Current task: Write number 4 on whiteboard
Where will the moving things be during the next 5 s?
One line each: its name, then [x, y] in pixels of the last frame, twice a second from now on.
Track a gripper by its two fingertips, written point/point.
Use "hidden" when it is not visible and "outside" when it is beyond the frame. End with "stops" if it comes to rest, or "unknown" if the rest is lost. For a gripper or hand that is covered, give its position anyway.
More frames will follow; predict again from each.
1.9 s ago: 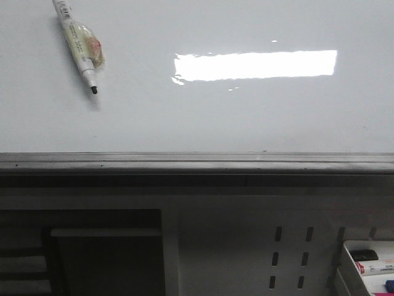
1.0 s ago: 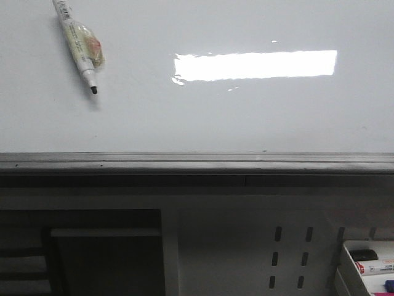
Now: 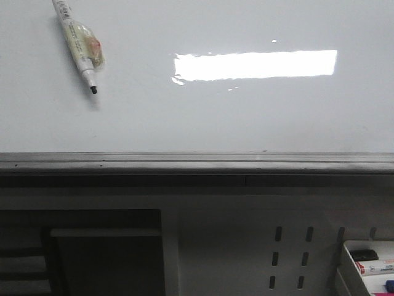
white marker with taped magnet: [78, 43] [78, 43] [78, 43] [78, 43] [78, 43] [78, 43] [78, 43] [80, 43] [84, 31] [89, 11] [150, 12]
left gripper: outside outside outside outside [47, 1]/[17, 33] [88, 25]/[56, 52] [96, 44]/[66, 66] [89, 53]/[71, 64] [85, 45]/[73, 51] [83, 29]/[74, 33] [139, 36]/[129, 37]

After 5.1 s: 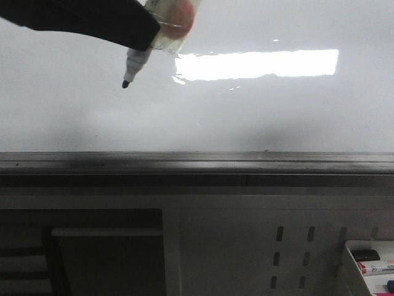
white marker with taped magnet: [165, 14] [206, 35] [214, 36] [211, 42] [209, 45] [217, 21] [235, 0] [226, 20] [240, 47] [284, 43] [266, 48]
left gripper: [153, 38]/[143, 39] [195, 58]/[183, 57] [202, 60]/[191, 58] [195, 66]/[185, 62] [196, 66]/[184, 62] [187, 35]/[175, 30] outside outside outside outside outside
right gripper: outside outside [231, 0]/[245, 12] [224, 8]/[239, 25] [222, 13]/[238, 30] [225, 1]/[238, 18] outside outside [252, 25]/[268, 32] [299, 18]/[317, 23] [281, 23]/[299, 28]

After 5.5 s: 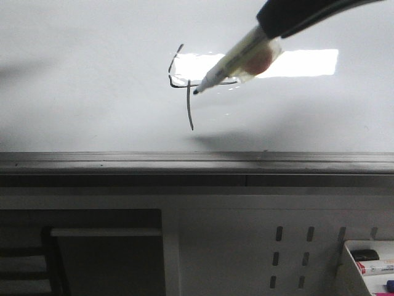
white marker with taped magnet: [247, 53] [237, 4] [243, 12] [237, 13] [235, 16] [212, 11] [148, 9] [77, 31] [99, 38] [101, 47] [100, 49]
left gripper: outside outside [234, 39]/[212, 38] [230, 37]/[211, 36] [229, 39]/[212, 37] [213, 32]/[195, 30] [156, 24]/[138, 23] [84, 43]/[63, 45] [105, 50]/[84, 53] [123, 47]/[73, 51] [113, 11]/[53, 15]

